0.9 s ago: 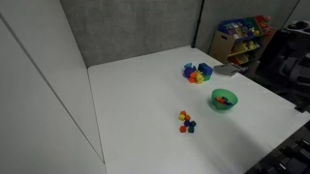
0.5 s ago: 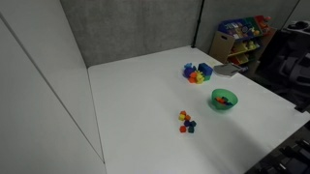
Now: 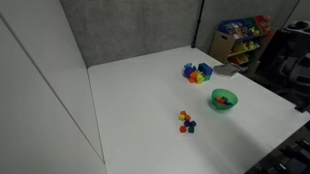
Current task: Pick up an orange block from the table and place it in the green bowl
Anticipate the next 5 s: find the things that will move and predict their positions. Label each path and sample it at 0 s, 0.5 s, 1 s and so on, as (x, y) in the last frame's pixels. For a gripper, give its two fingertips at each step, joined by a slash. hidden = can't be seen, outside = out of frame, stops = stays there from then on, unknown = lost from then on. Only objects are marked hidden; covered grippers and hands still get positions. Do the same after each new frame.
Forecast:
gripper: outside/(305, 67) outside/(301, 67) (278, 67)/(266, 74) (245, 79)/(234, 86) (224, 90)/(212, 96) (210, 97)/(198, 103) (201, 98)/(189, 103) (196, 101)/(183, 104) (191, 107)/(179, 110) (191, 109)/(178, 112) (188, 111)/(182, 113)

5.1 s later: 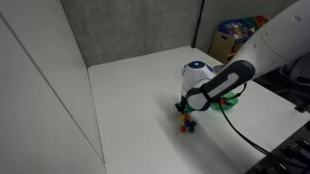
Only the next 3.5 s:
small orange block: (184, 113) (186, 108) (199, 96) (218, 90) (224, 99) stops
gripper: (188, 112)/(182, 113) (187, 108)/(183, 109) (200, 94)/(195, 95) (223, 87)/(219, 87) (236, 88)/(225, 90) (245, 78)/(230, 81) (272, 64)/(256, 69) outside/(295, 44)

